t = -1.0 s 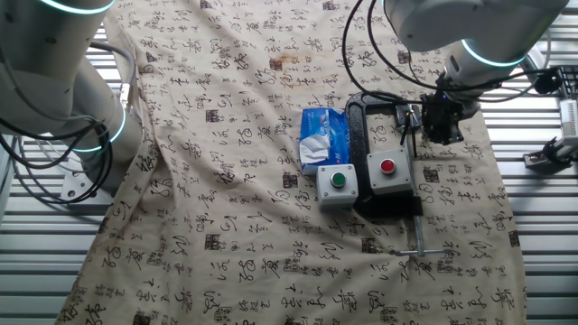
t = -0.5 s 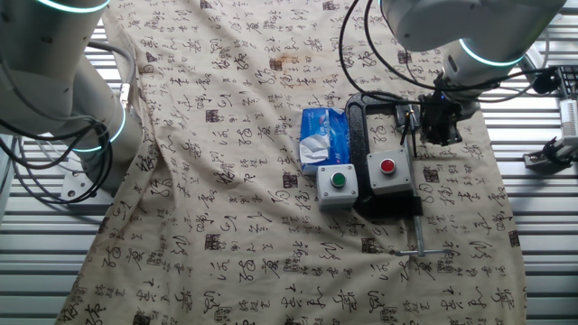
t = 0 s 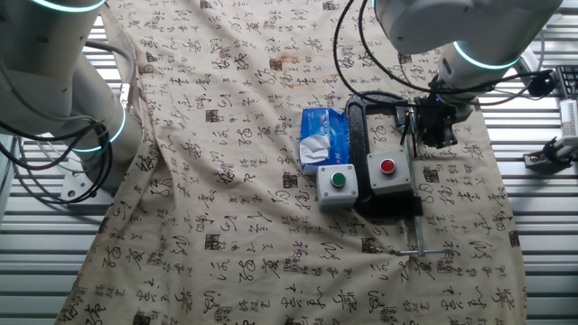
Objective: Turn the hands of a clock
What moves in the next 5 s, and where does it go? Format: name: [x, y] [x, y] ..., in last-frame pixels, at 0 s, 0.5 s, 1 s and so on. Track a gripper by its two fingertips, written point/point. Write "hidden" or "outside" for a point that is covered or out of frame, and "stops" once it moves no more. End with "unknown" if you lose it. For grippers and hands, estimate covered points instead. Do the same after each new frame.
gripper: [420, 140]/[420, 140] [417, 141]/[417, 141] [416, 141]/[416, 141] [416, 141]/[416, 141] [416, 141]/[416, 141] [417, 140]/[417, 140] [429, 137]/[429, 137] [441, 123]/[441, 123] [436, 105]/[436, 105] [421, 95]/[421, 95] [399, 89]/[399, 89]

